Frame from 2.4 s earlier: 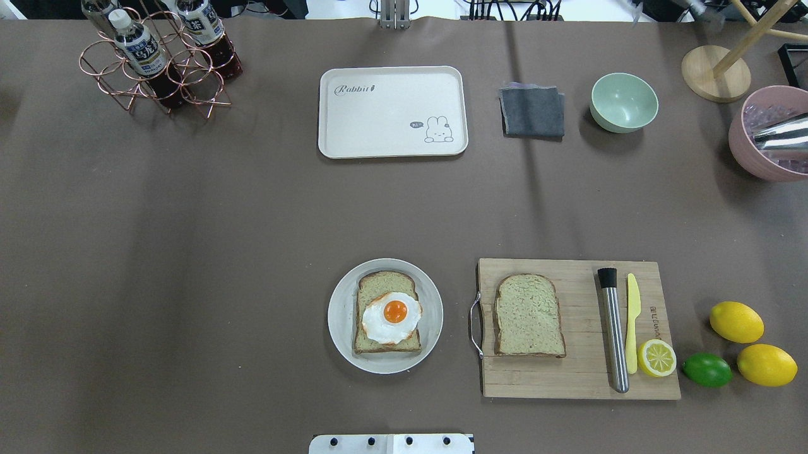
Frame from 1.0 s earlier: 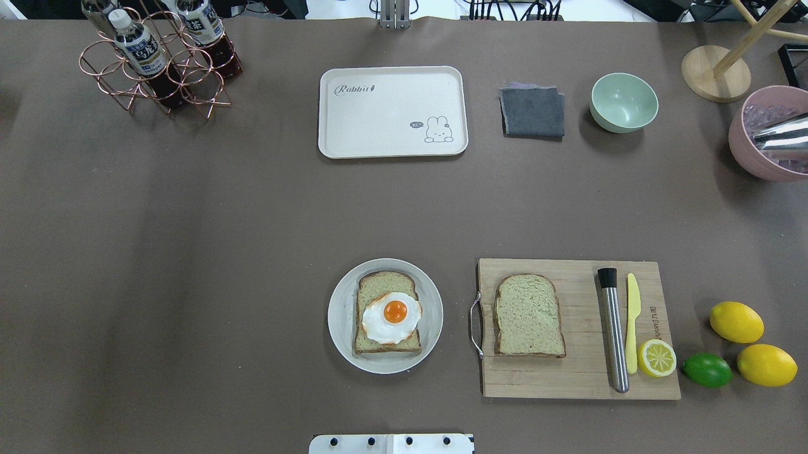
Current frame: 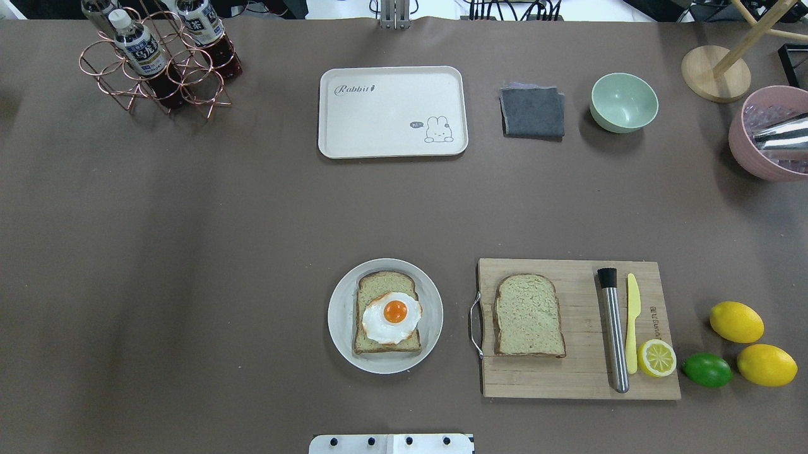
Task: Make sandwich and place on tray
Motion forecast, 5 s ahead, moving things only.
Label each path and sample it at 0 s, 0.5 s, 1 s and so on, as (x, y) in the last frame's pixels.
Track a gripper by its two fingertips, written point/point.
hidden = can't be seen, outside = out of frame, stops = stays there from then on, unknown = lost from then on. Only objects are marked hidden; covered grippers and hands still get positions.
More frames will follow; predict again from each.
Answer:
robot's left gripper: outside outside outside outside/(28, 124) (104, 148)/(144, 158) (194, 199)/(235, 204) (236, 222)/(278, 227) (242, 222)/(284, 228) stops
robot's right gripper: outside outside outside outside (712, 179)/(757, 171) (623, 220)/(670, 219) (569, 263)/(614, 269) (538, 305)/(578, 312) (537, 320)/(574, 326) (541, 324)/(576, 329) (543, 328)/(576, 333)

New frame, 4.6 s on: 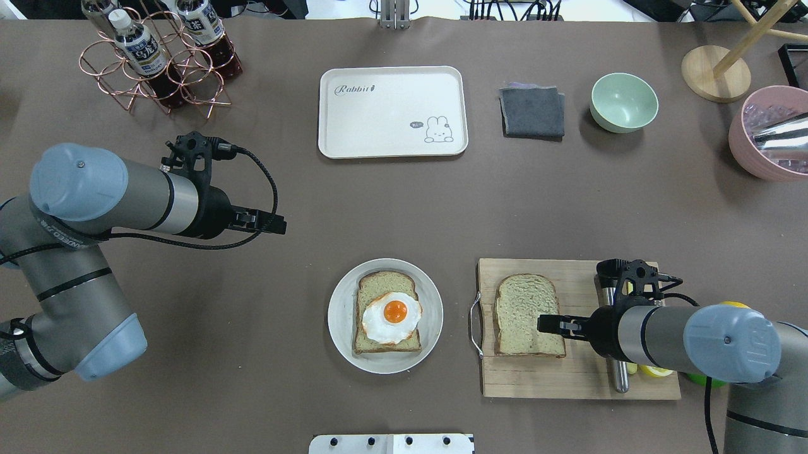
plain bread slice: (529, 315) (529, 315) (529, 315) (529, 318) (527, 315) (510, 301) (463, 271) (406, 284) (386, 304) (385, 309) (384, 312)
robot's right gripper: (542, 324)/(577, 330) (543, 329)/(576, 333) (542, 334)/(571, 338) (543, 342)/(565, 344) (551, 331)/(554, 331) (550, 306)/(553, 306) (501, 284)/(503, 285) (423, 313)/(426, 313) (413, 329)/(416, 329) stops

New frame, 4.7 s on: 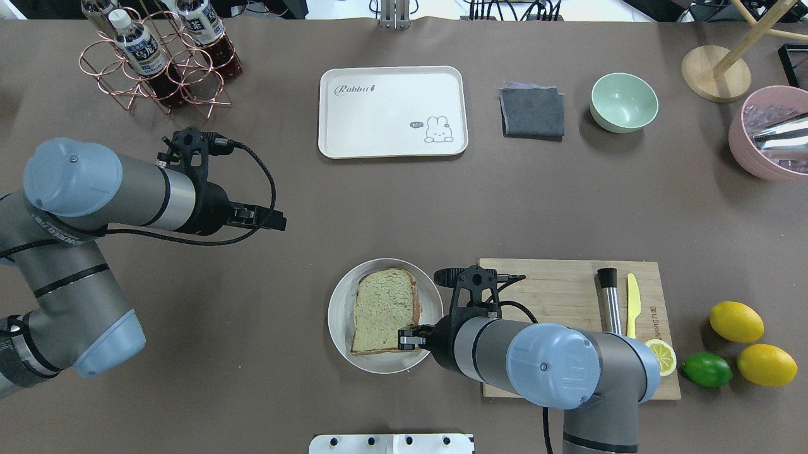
robot's left gripper: (242, 219)/(284, 224) (241, 220)/(284, 225) (245, 223)/(288, 225) (257, 233)/(300, 234) (265, 236)/(308, 237) (278, 262)/(321, 265) (291, 290)/(328, 293) (307, 314)/(336, 317) (326, 319)/(344, 321) (330, 317)/(343, 318) (334, 306)/(336, 307)
robot's right gripper: (412, 332)/(414, 332) (404, 320)/(430, 318) (455, 251)/(503, 253) (582, 176)/(631, 168) (795, 158)/outside outside outside outside stops

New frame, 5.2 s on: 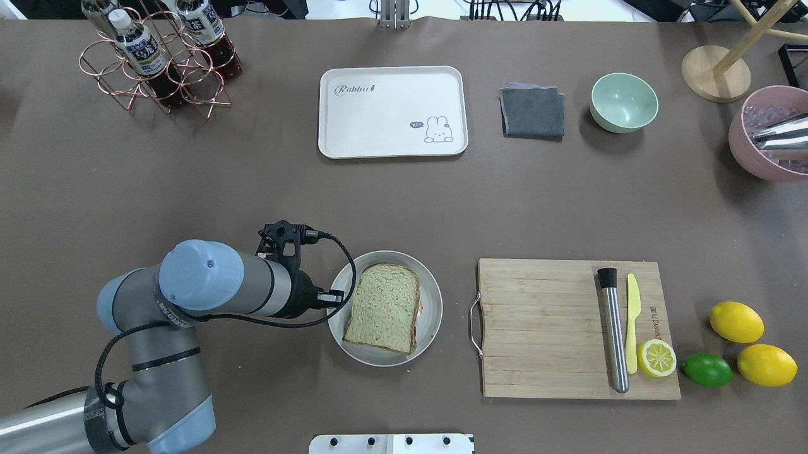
plain bread slice: (383, 309) (373, 228) (363, 148) (373, 109) (391, 95) (400, 97) stops
round white plate: (385, 308) (373, 229) (362, 150) (371, 110) (388, 96) (396, 100) stops
bread slice with fried egg: (385, 309) (375, 230) (364, 150) (374, 112) (391, 98) (400, 101) stops
robot's left gripper: (333, 295)/(334, 295) (324, 234)/(326, 234) (314, 144)/(316, 144) (326, 98)/(328, 98) (347, 91)/(349, 91) (344, 94)/(362, 94) (306, 107)/(348, 107) (228, 154)/(272, 156) (76, 196)/(121, 208) outside outside

